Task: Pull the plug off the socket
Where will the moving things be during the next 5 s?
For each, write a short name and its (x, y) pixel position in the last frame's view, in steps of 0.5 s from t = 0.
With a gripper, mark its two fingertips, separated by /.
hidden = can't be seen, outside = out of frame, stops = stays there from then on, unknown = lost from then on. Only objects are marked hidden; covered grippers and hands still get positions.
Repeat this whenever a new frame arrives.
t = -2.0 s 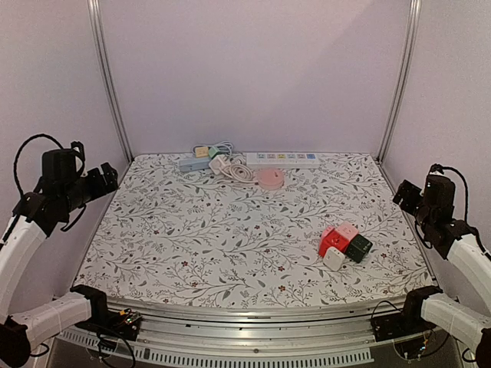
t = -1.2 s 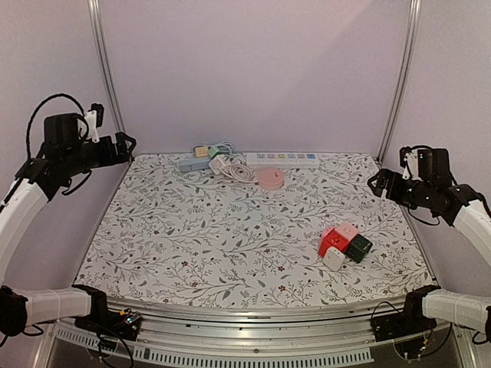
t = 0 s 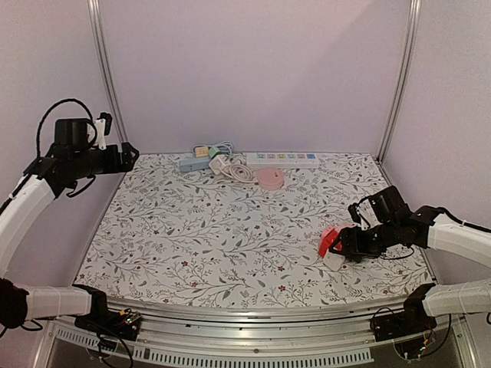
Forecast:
white plug: (334, 258) hidden (315, 245) (315, 245) (315, 245) (315, 245) (315, 245) (308, 247) (276, 249) (250, 249) (247, 244)
red cube socket: (332, 244) (331, 243) (331, 244) (331, 244) (331, 244) (331, 244) (331, 244) (326, 245) (294, 244) (268, 243) (266, 241)
pink cube socket: (346, 234) hidden (353, 241) (353, 241) (353, 241) hidden hidden hidden hidden hidden hidden
dark green cube socket: (358, 248) hidden (347, 262) (347, 262) (347, 262) (347, 262) (346, 263) (341, 264) (313, 262) (290, 260) (289, 259)
robot's left gripper: (112, 157)/(139, 154) (112, 159)/(139, 156) (116, 160)/(143, 158) (135, 167)/(161, 168) (135, 168)/(162, 169) (135, 169)/(161, 170) (135, 169)/(161, 170) (139, 170)/(165, 172) (178, 203)/(207, 215) (233, 233)/(260, 253) (242, 235)/(264, 249)
robot's right gripper: (330, 249)/(349, 252) (311, 264)/(330, 263) (292, 244)/(314, 241) (336, 233)/(363, 234) (341, 250)/(370, 251) (336, 254)/(361, 256) (335, 257)/(358, 260) (333, 259)/(351, 262) (301, 250)/(320, 249) (280, 259)/(299, 256) (278, 257)/(297, 254)

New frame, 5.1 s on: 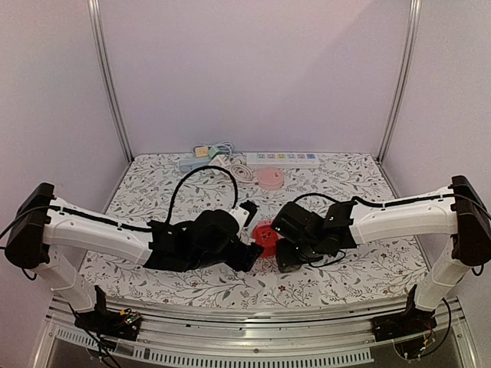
white plug: (247, 244) (245, 245) (242, 246) (242, 247) (241, 247) (240, 245) (239, 245) (239, 248) (239, 251) stops
robot's left gripper: (240, 236)/(262, 250) (225, 240)/(244, 250) (200, 230)/(220, 239) (218, 233)/(234, 247) (241, 234)/(253, 247) (241, 238)/(250, 248) (239, 242)/(246, 249) (241, 248)/(244, 251) stops

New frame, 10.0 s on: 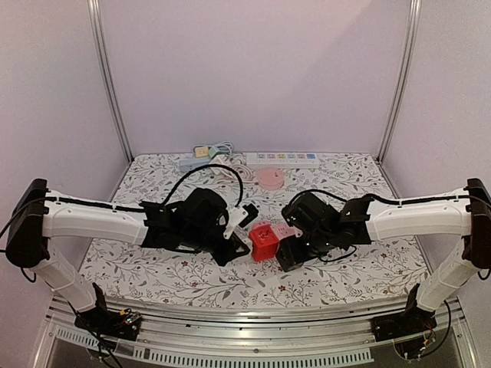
white plug: (242, 251) (242, 251) (242, 252) (238, 249) (230, 242) (176, 232) (149, 233) stops
red cube socket: (264, 242) (264, 242) (263, 243) (270, 243) (280, 241) (282, 238) (283, 238) (283, 237) (283, 237) (282, 234) (275, 231)
pink cube socket: (283, 235) (283, 235) (283, 235) (288, 235) (299, 233) (301, 231) (302, 231) (302, 230) (302, 230) (301, 227) (295, 223)
dark green cube socket: (290, 257) (290, 257) (290, 257) (296, 256) (307, 255) (308, 252) (309, 252) (309, 251) (309, 251) (309, 250) (303, 246)
robot's left gripper: (245, 248)/(247, 251) (244, 249)/(247, 252) (244, 251)/(246, 254) (242, 248)/(245, 251) (233, 240)/(236, 243) (163, 219)/(167, 219) (146, 227)/(150, 226) (146, 230)/(152, 228) (138, 232)/(157, 226) (146, 218)/(169, 214) (206, 195)/(225, 199)
robot's right gripper: (281, 255)/(298, 250) (280, 256)/(297, 251) (280, 257)/(297, 250) (294, 252)/(311, 248) (296, 253)/(314, 249) (298, 249)/(315, 245) (299, 251)/(317, 246) (299, 250)/(317, 246) (299, 250)/(317, 246) (298, 249)/(316, 244) (292, 246)/(309, 240)

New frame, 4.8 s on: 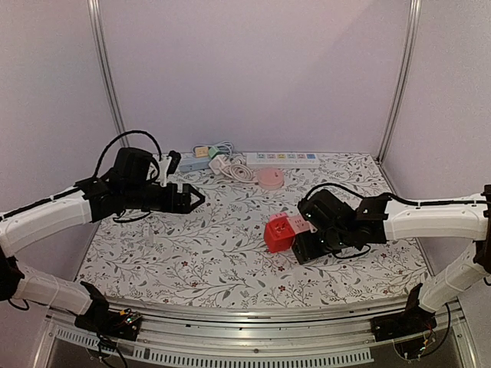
red cube socket: (278, 234) (268, 224) (260, 218) (254, 213) (251, 211) (250, 210) (248, 211) (243, 215) stops
pink cube socket: (298, 226) (289, 216) (282, 209) (275, 204) (273, 202) (272, 202) (271, 203) (267, 209) stops
dark green cube socket: (306, 249) (296, 241) (288, 235) (281, 231) (279, 230) (278, 229) (274, 230) (266, 235) (263, 237) stops
robot's left gripper: (181, 199)/(204, 200) (232, 210)/(245, 216) (241, 221)/(252, 225) (248, 227)/(257, 229) (250, 227)/(256, 227) (250, 227)/(255, 225) (246, 228)/(251, 224) (240, 231)/(247, 229) (238, 233)/(245, 231) stops
robot's right gripper: (295, 249)/(313, 243) (286, 238)/(304, 232) (277, 234)/(295, 226) (270, 228)/(288, 221) (268, 229)/(286, 221) (268, 227)/(286, 218) (260, 227)/(287, 216) (267, 226)/(297, 217) (259, 240)/(289, 231) (247, 245)/(272, 237) (252, 243)/(269, 237)

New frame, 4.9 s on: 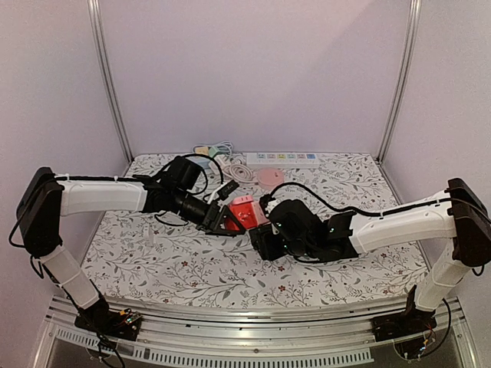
red cube socket: (241, 217) (241, 217) (240, 218) (240, 213) (240, 210) (240, 209) (239, 211) (235, 225) (235, 241) (233, 248) (231, 253)
pink cube socket: (264, 212) (263, 211) (262, 210) (262, 206) (263, 205) (264, 207) (262, 205) (256, 215) (252, 229) (248, 234) (244, 239)
dark green cube socket: (262, 238) (264, 238) (265, 237) (263, 234) (262, 233) (261, 233) (263, 233) (264, 240) (265, 251) (265, 254) (264, 257)
robot's left gripper: (237, 234)/(244, 232) (237, 234)/(244, 233) (236, 235)/(243, 234) (235, 232)/(242, 231) (234, 225)/(241, 224) (234, 224)/(242, 222) (234, 224)/(240, 223) (230, 215)/(239, 212) (229, 208)/(237, 209) (236, 223)/(244, 222) (244, 232)/(249, 230)
robot's right gripper: (252, 243)/(269, 237) (254, 244)/(271, 235) (255, 244)/(271, 233) (253, 241)/(270, 231) (252, 235)/(270, 231) (251, 235)/(270, 233) (252, 238)/(270, 230) (254, 248)/(271, 238) (258, 259)/(272, 244) (259, 262)/(271, 244) (255, 262)/(267, 243)

